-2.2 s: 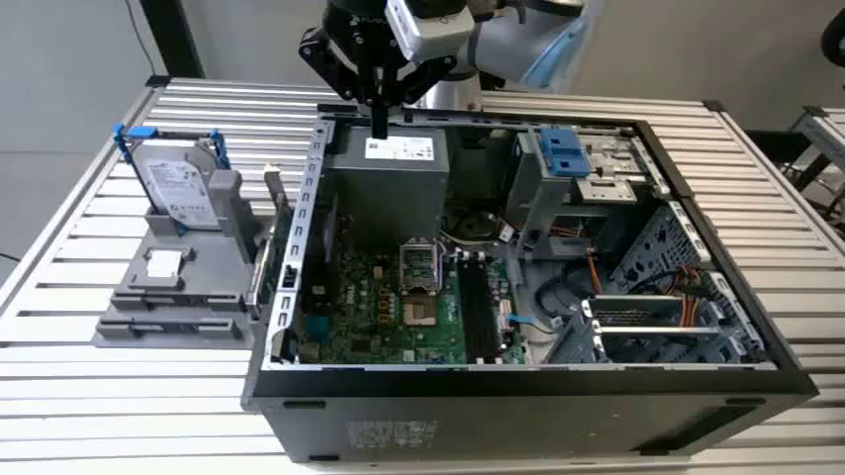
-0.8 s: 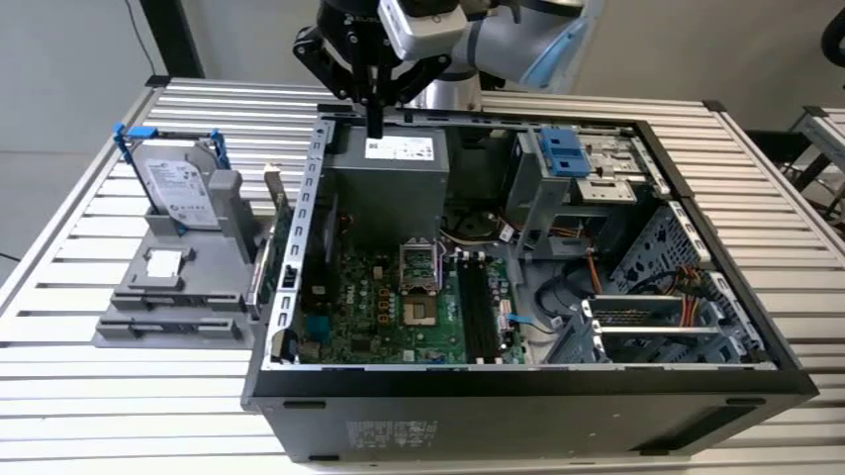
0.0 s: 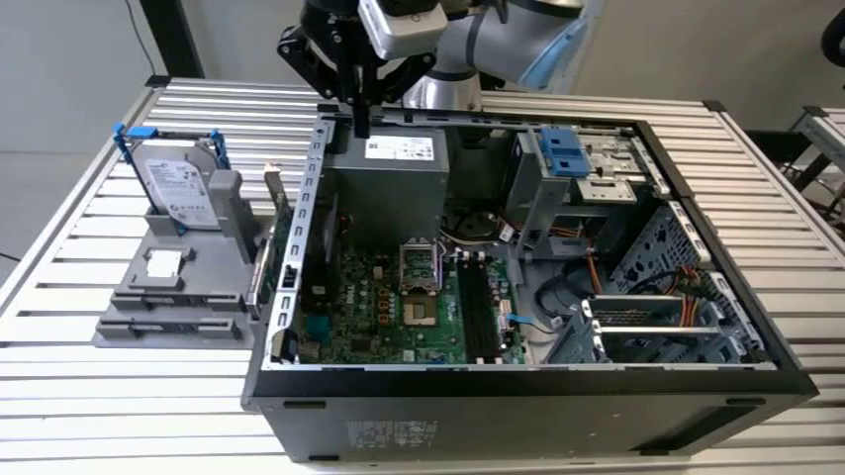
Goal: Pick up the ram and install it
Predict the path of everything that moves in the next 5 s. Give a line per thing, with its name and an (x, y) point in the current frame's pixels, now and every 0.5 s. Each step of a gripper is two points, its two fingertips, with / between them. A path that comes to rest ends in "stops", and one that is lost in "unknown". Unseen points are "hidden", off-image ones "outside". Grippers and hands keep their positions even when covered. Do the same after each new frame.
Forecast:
gripper: (364, 132)/(364, 132) (360, 132)/(360, 132) (354, 132)/(354, 132) (346, 131)/(346, 131) (338, 131)/(338, 131) (331, 131)/(331, 131) (322, 131)/(322, 131) (314, 130)/(314, 130) (305, 130)/(305, 130) (296, 130)/(296, 130) (286, 129)/(286, 129)

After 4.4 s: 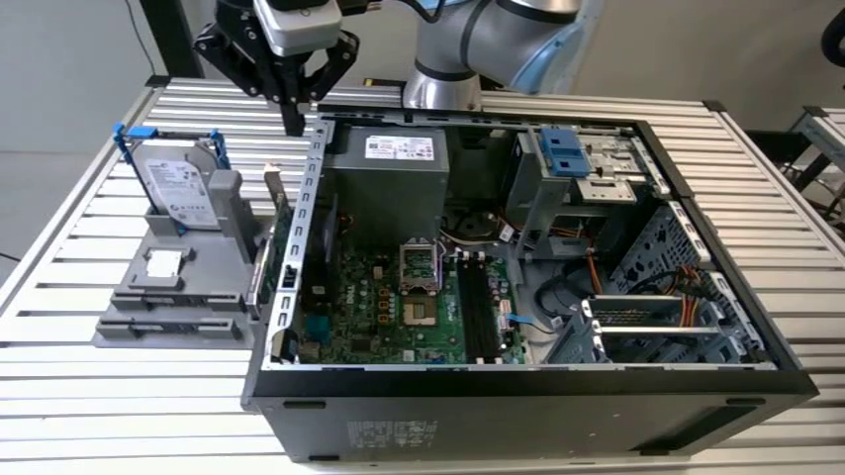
gripper: (298, 130)/(298, 130) (288, 130)/(288, 130) (279, 129)/(279, 129) (270, 129)/(270, 129) (259, 129)/(259, 129) (248, 128)/(248, 128) (238, 128)/(238, 128) (227, 128)/(227, 128) (215, 127)/(215, 127) (199, 127)/(199, 127) (181, 126)/(181, 126)

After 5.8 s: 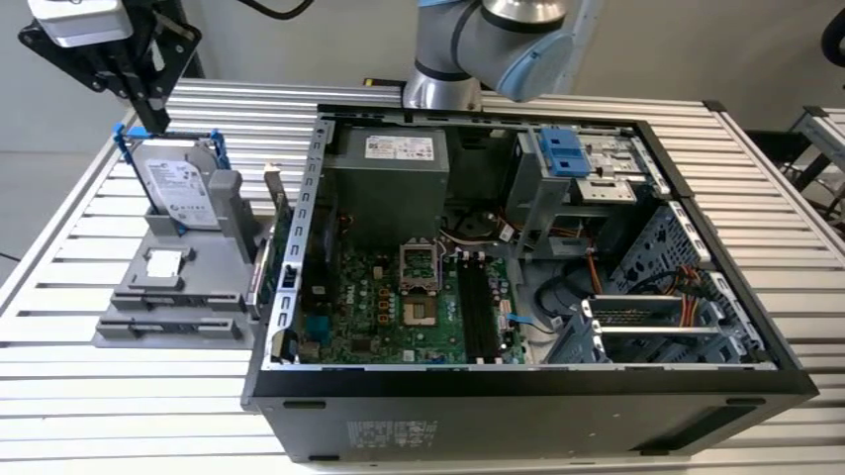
gripper: (159, 125)/(159, 125) (151, 125)/(151, 125) (142, 124)/(142, 124) (135, 124)/(135, 124) (133, 124)/(133, 124) (133, 124)/(133, 124) (130, 125)/(130, 125) (125, 128)/(125, 128) (120, 131)/(120, 131) (116, 134)/(116, 134) (111, 138)/(111, 138)

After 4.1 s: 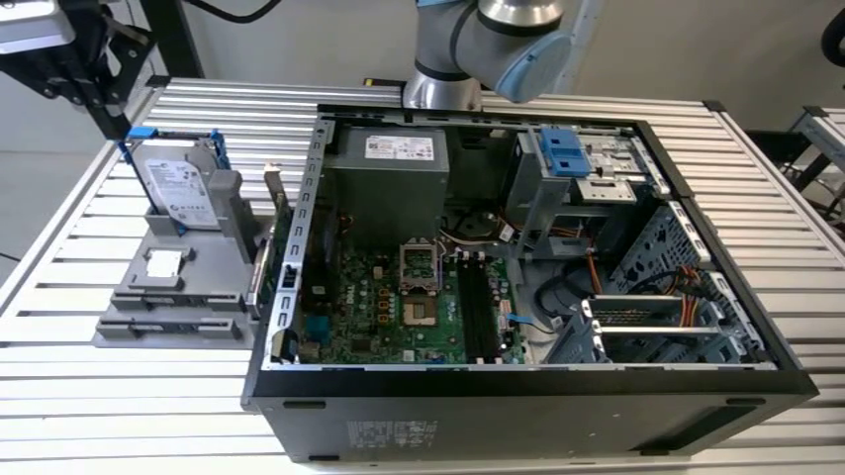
gripper: (119, 132)/(119, 132) (115, 135)/(115, 135) (110, 139)/(110, 139) (107, 142)/(107, 142) (103, 147)/(103, 147) (97, 156)/(97, 156) (90, 168)/(90, 168) (81, 183)/(81, 183) (79, 194)/(79, 194) stops

